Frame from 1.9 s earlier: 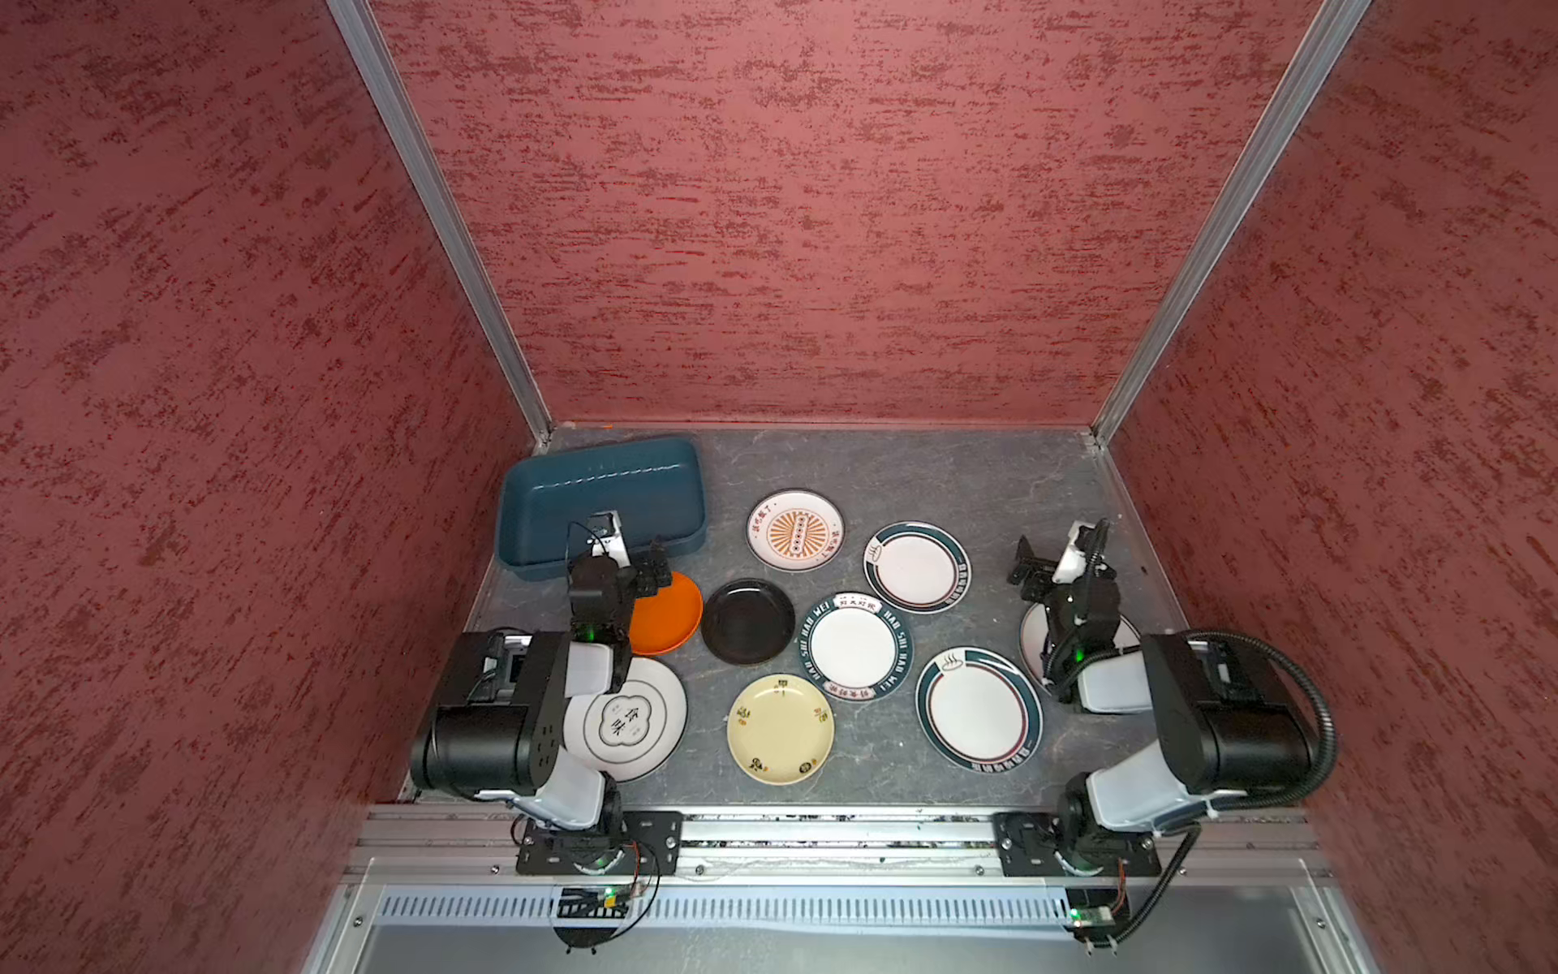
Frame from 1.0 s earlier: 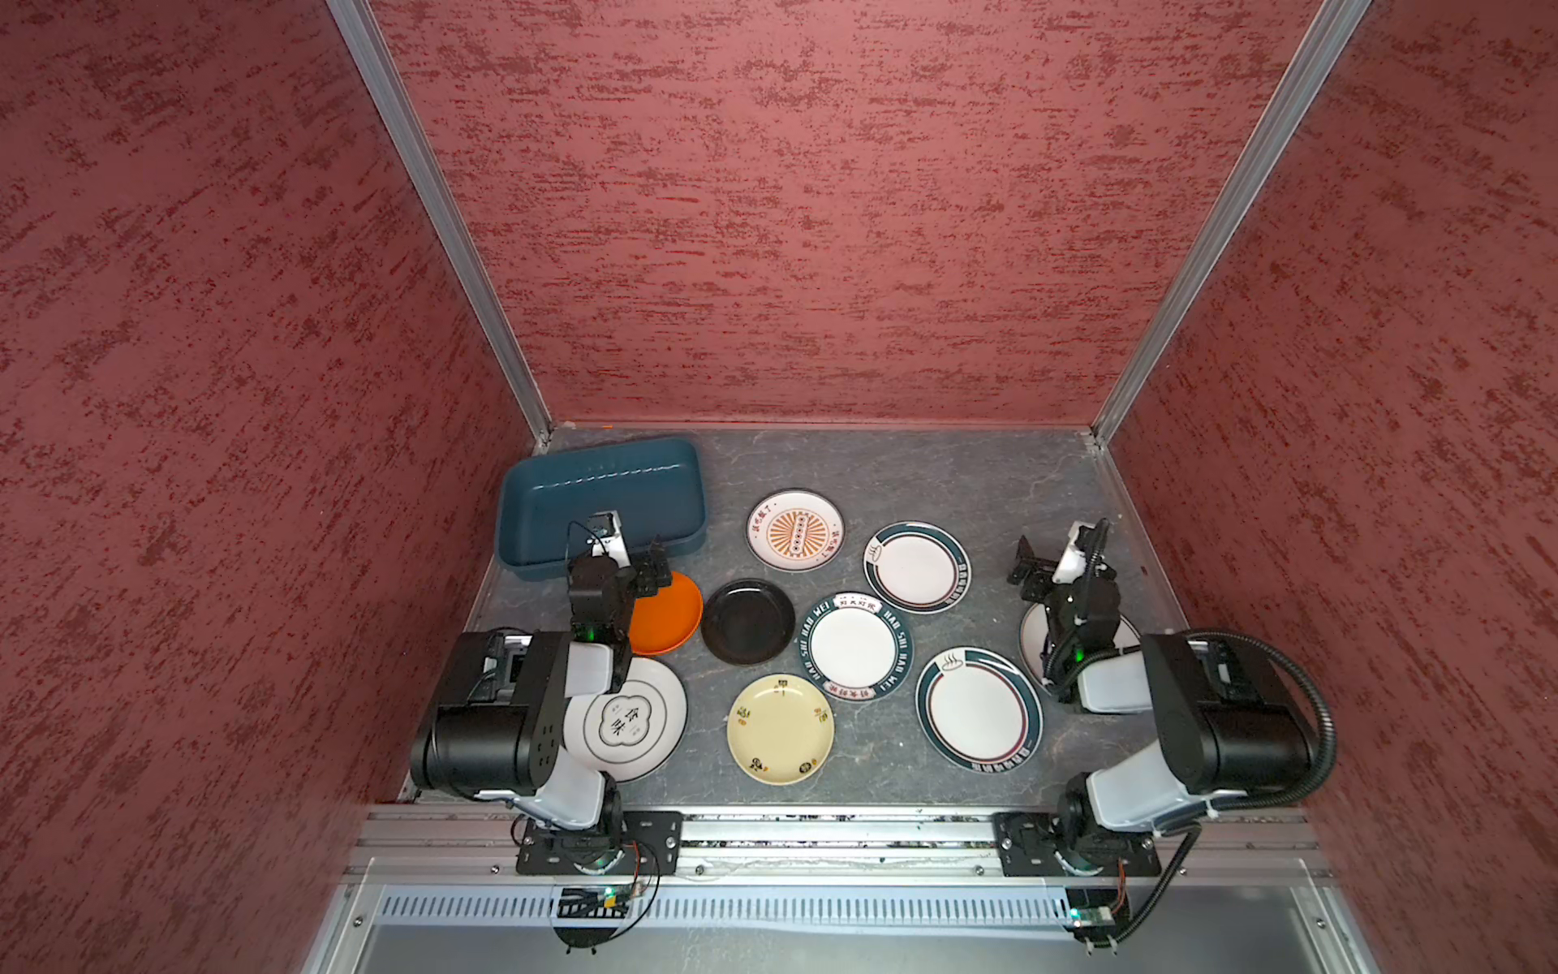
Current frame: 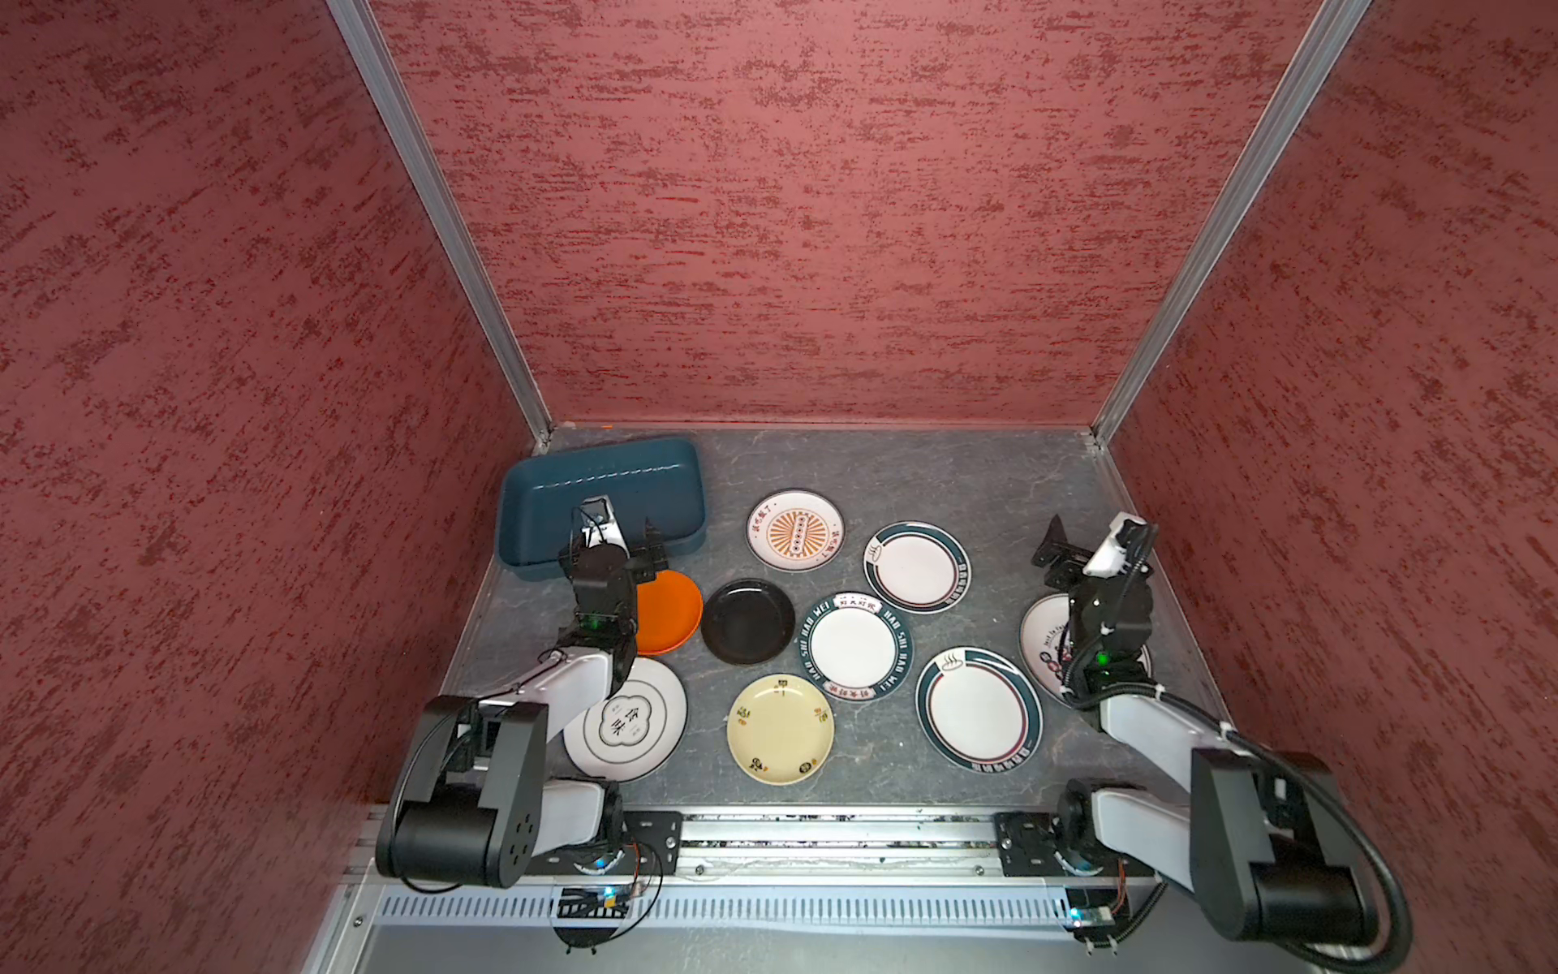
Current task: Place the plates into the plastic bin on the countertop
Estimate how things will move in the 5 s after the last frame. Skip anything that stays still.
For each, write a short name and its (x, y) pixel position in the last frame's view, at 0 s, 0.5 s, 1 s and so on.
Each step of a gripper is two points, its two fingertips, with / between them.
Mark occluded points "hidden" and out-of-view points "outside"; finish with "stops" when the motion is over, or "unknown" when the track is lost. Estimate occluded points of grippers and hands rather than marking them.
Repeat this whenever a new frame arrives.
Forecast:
white plate with red characters: (1081, 653) (1081, 653) (1081, 653) (1081, 656) (1070, 648) (1045, 618) (1032, 596) stops
robot's left gripper: (585, 534)/(647, 521) (632, 528)/(695, 518) (669, 546)/(730, 545) (716, 544)/(773, 556) (733, 550)/(789, 567) (737, 549)/(793, 567) (733, 550)/(791, 567) (789, 559)/(838, 591) stops
robot's right gripper: (1059, 518)/(1120, 539) (1072, 525)/(1123, 563) (1038, 580)/(1092, 614) (1005, 595)/(1055, 625) (993, 587)/(1041, 616) (990, 546)/(1035, 574) (1009, 513)/(1056, 541) (1032, 569)/(1072, 608) (1013, 633)/(1041, 676) (1030, 632)/(1048, 668) (1043, 634)/(1055, 661)

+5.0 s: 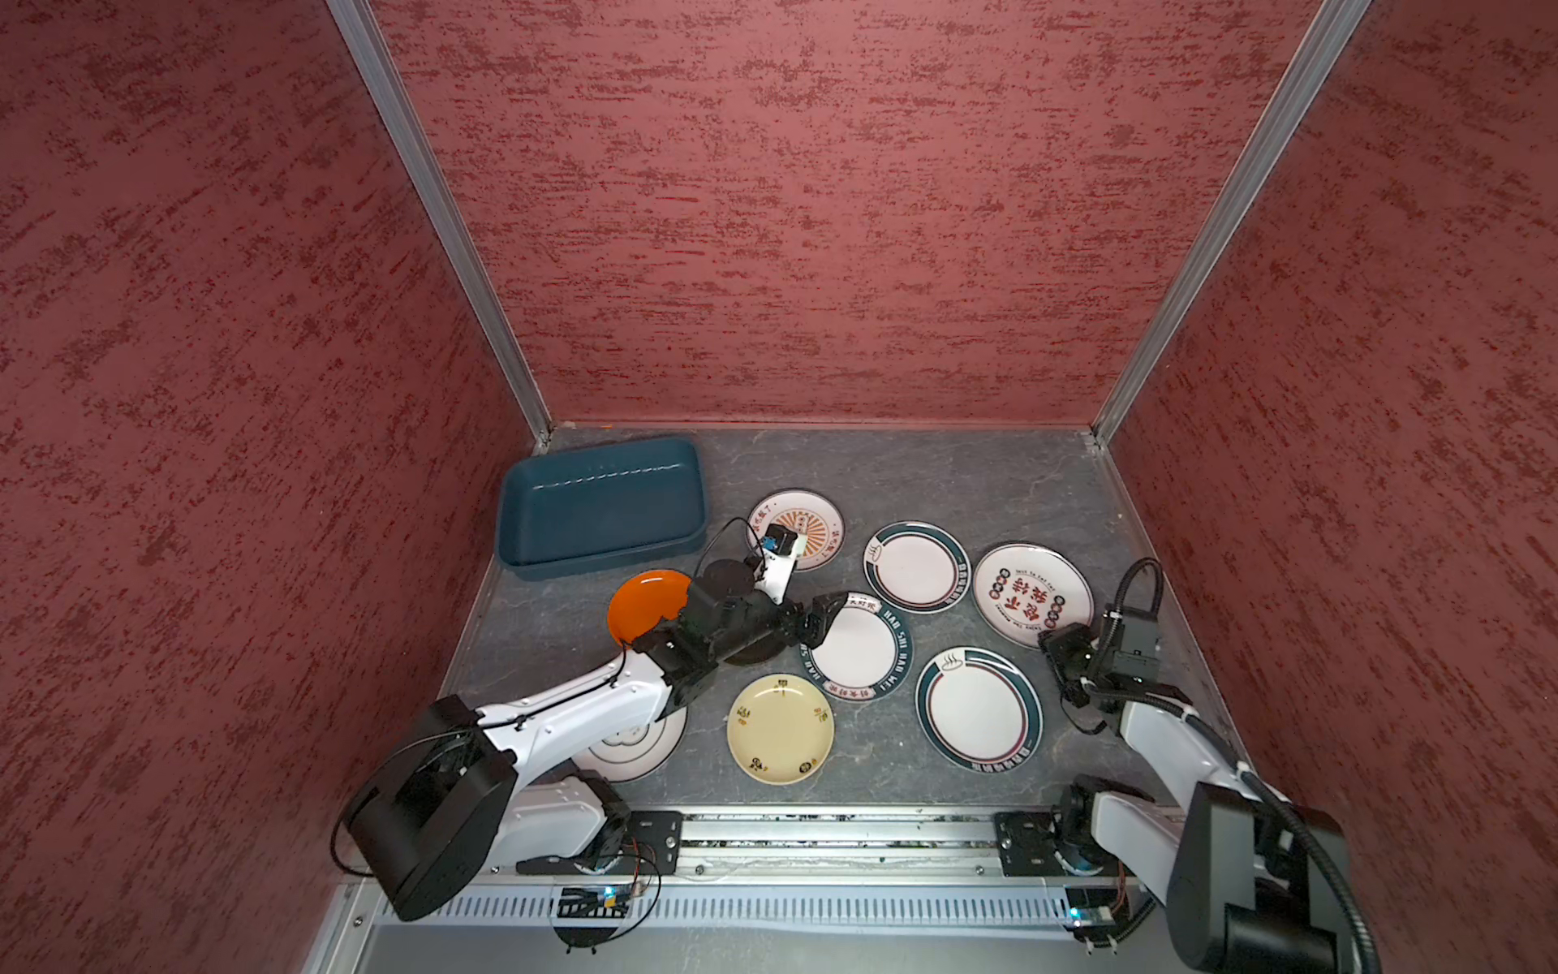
white plate with red characters: (1032, 594) (1032, 592) (1032, 589) (1033, 587) (1035, 583) (1036, 575) (1027, 561) (991, 547) (955, 540) (939, 543) (933, 541)
robot's left gripper: (798, 565)/(846, 597) (797, 567)/(846, 597) (797, 568)/(846, 597) (795, 567)/(844, 596) (790, 562)/(842, 589) (778, 563)/(833, 583) (791, 556)/(846, 571) (818, 552)/(869, 558) (853, 546)/(884, 544) (876, 547)/(888, 546) (877, 548)/(886, 547)
robot's right gripper: (1043, 634)/(1055, 661) (1050, 629)/(1056, 643) (1058, 631)/(1060, 637) (1065, 622)/(1066, 625) (1081, 623)/(1082, 626) (1089, 600)/(1090, 603) (1071, 593)/(1072, 596) (1034, 581)/(1035, 583) (998, 569)/(999, 570) (986, 570)/(987, 572) (982, 570)/(983, 571)

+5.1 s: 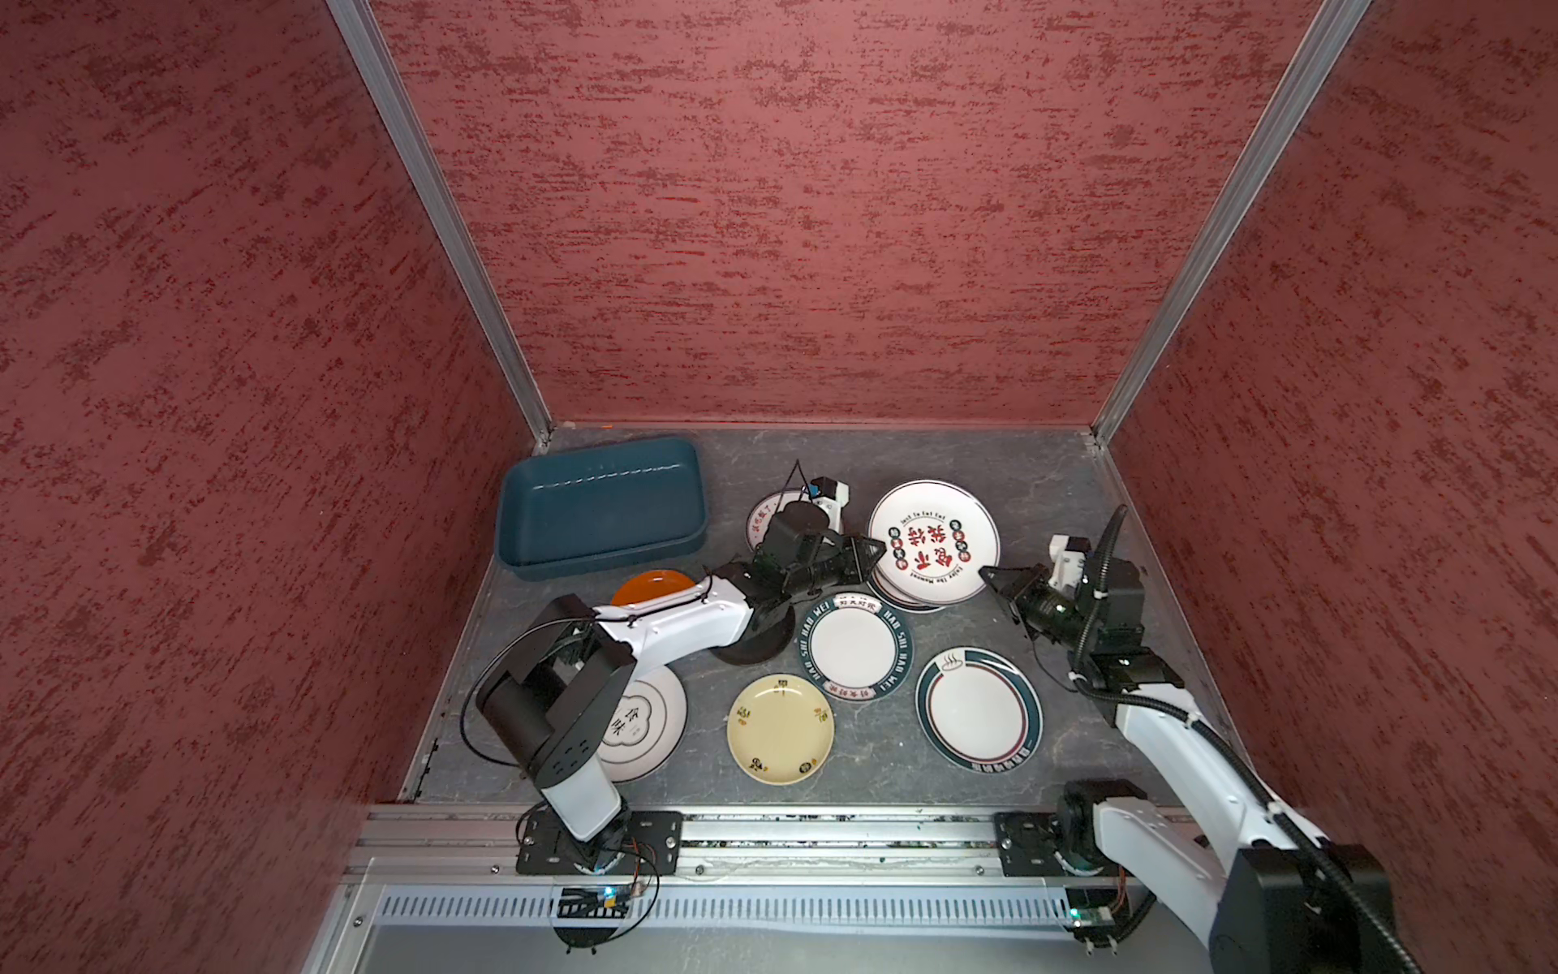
white plate with red characters: (932, 541) (935, 543) (852, 497) (694, 486) (620, 486) (613, 492) (623, 499) (640, 506) stops
robot's left gripper: (878, 549)/(886, 548) (877, 542)/(879, 542) (799, 506)/(802, 506) (636, 495)/(638, 493) (578, 522)/(580, 520) (576, 507)/(578, 505) (585, 512)/(593, 505) (572, 507)/(608, 472) (590, 508)/(636, 472) (649, 533)/(703, 507) (651, 551)/(705, 527)
robot's right gripper: (980, 570)/(981, 571) (972, 557)/(982, 577) (969, 556)/(988, 585) (968, 562)/(989, 591) (968, 567)/(990, 595) (969, 568)/(992, 598) (972, 571)/(997, 602) (973, 575)/(998, 606) (979, 591)/(1014, 622) (992, 610)/(1036, 642) (990, 641)/(1032, 679)

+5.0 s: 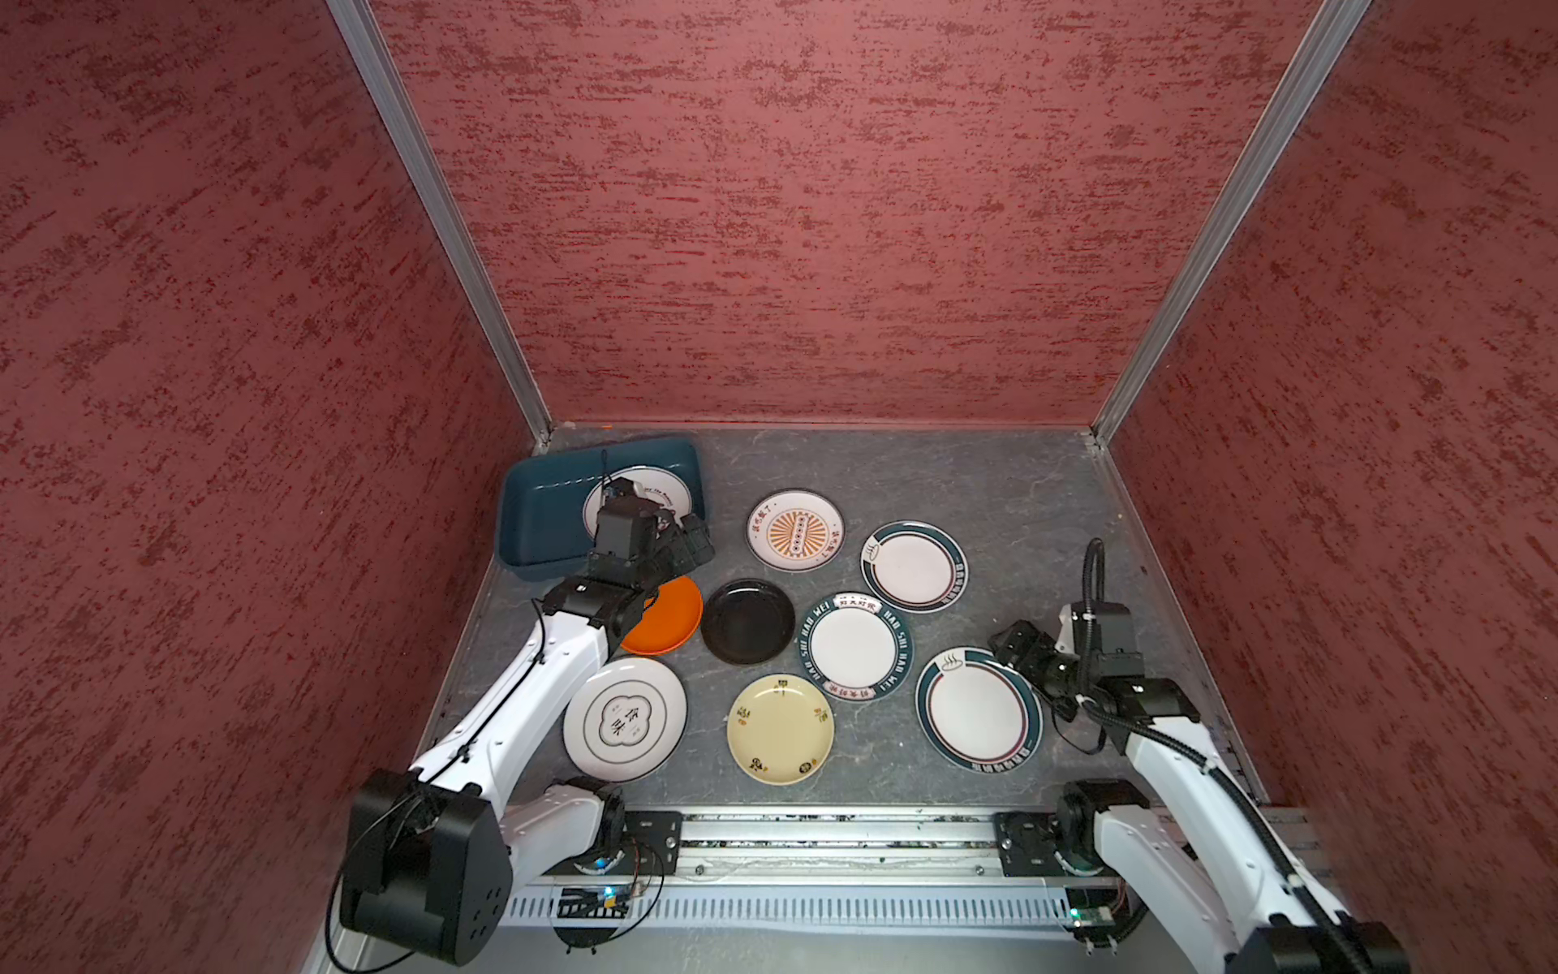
robot's right gripper: (990, 641)/(1032, 679) (997, 651)/(1041, 691) (995, 662)/(1034, 695) (998, 656)/(1028, 680) (997, 650)/(1030, 675) (980, 645)/(1018, 666) (973, 654)/(1015, 671) (974, 657)/(1017, 676) (975, 671)/(1023, 689) (979, 670)/(1020, 686) (990, 674)/(1018, 687)

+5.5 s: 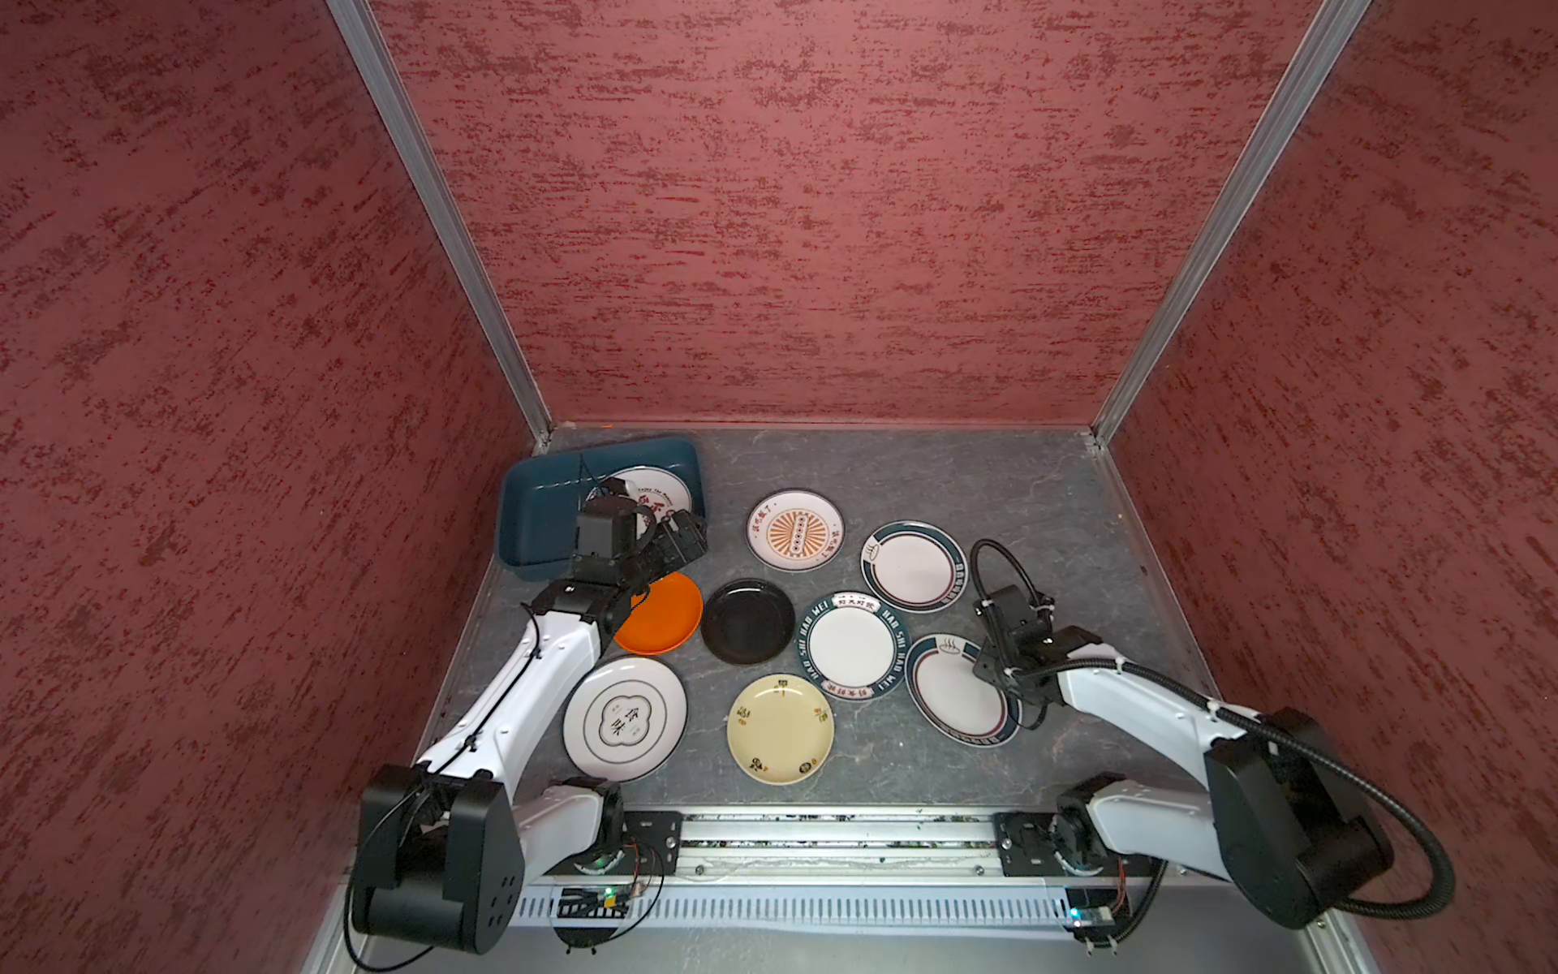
large plate with green and red rim: (964, 689) (962, 671) (969, 659) (966, 662) (958, 660) (951, 653) (945, 646) (939, 639) (939, 633) (940, 626) (939, 619)
robot's left gripper: (656, 548)/(703, 523) (659, 551)/(707, 526) (659, 554)/(708, 529) (664, 556)/(713, 532) (670, 560)/(720, 536) (672, 562)/(723, 538) (673, 558)/(724, 536) (673, 557)/(725, 535) (676, 555)/(728, 533) (682, 556)/(735, 535) (689, 553)/(742, 534)
robot's right gripper: (989, 665)/(1015, 678) (988, 644)/(1013, 656) (1005, 629)/(1037, 647) (988, 642)/(1021, 667) (987, 659)/(1012, 680) (973, 664)/(987, 679) (973, 674)/(979, 682) (977, 675)/(978, 676) (983, 664)/(983, 665) (983, 659)/(983, 660) (982, 650)/(983, 651)

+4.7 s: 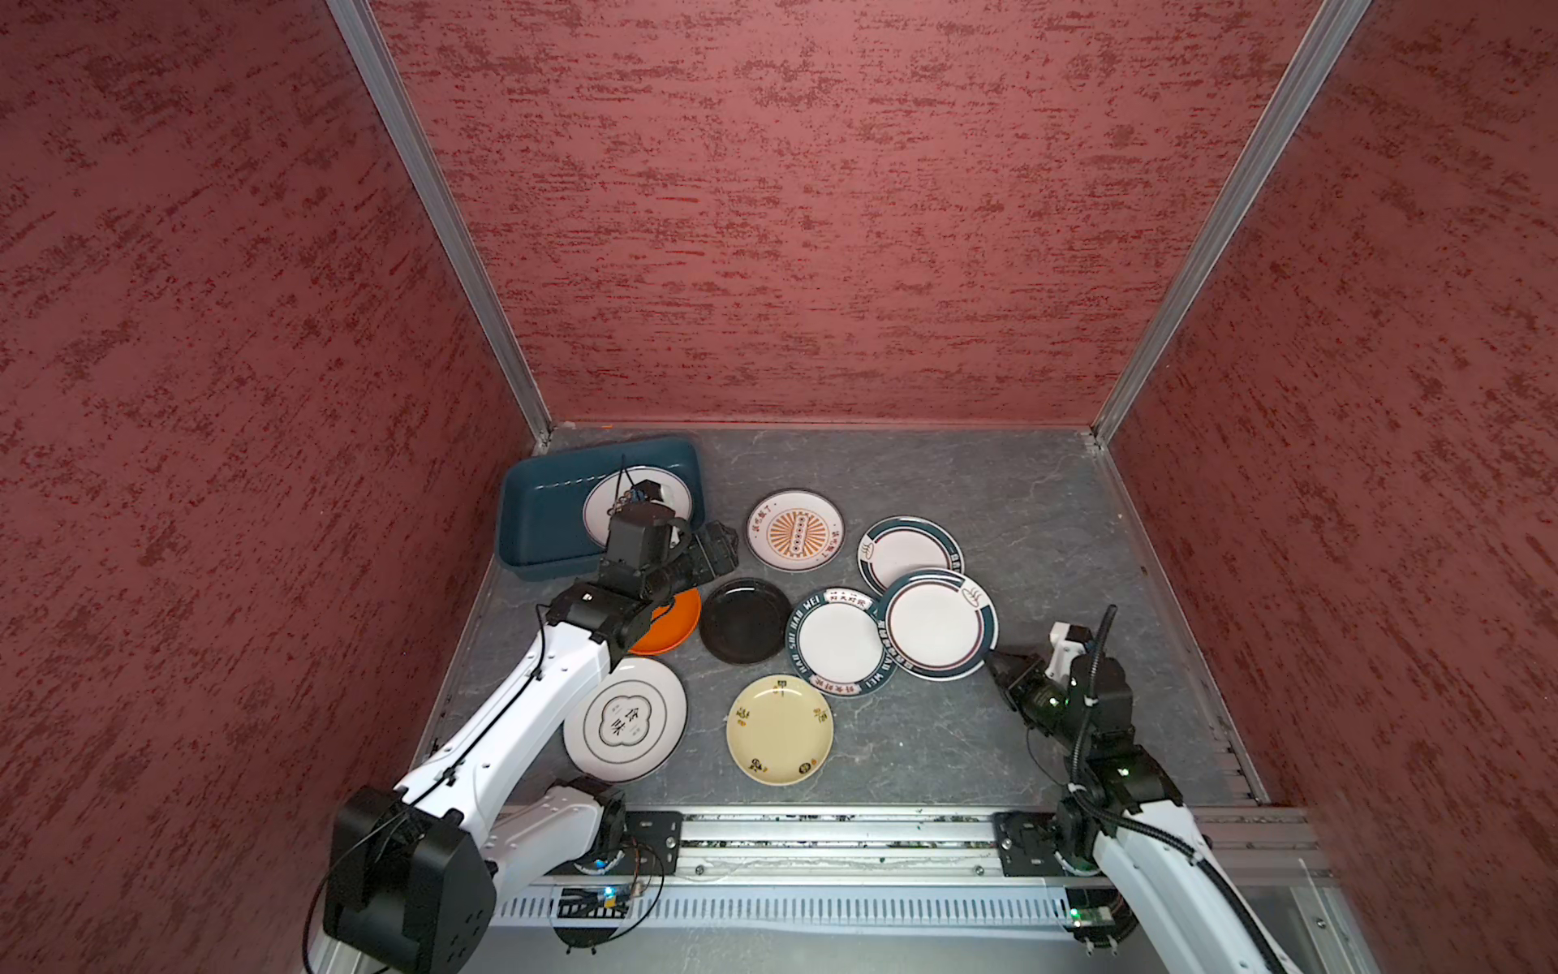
large plate with green and red rim: (940, 623) (938, 615) (936, 607) (931, 596) (925, 586) (914, 581) (898, 580) (829, 541) (716, 493) (650, 479) (621, 482)
robot's left gripper: (683, 556)/(736, 535) (696, 551)/(749, 533) (745, 563)/(796, 549) (812, 575)/(857, 566) (843, 574)/(873, 564) (865, 565)/(878, 561) (866, 562)/(869, 561) (795, 528)/(797, 527) (648, 484)/(650, 482) (589, 478)/(591, 476) (583, 484)/(585, 482)
robot's right gripper: (983, 655)/(983, 656) (982, 650)/(982, 651) (982, 642)/(982, 643) (974, 633)/(974, 634) (971, 620)/(971, 621) (966, 614)/(966, 615) (955, 595)/(959, 617) (956, 571)/(969, 599) (957, 588)/(971, 614) (953, 599)/(971, 626) (953, 613)/(974, 640)

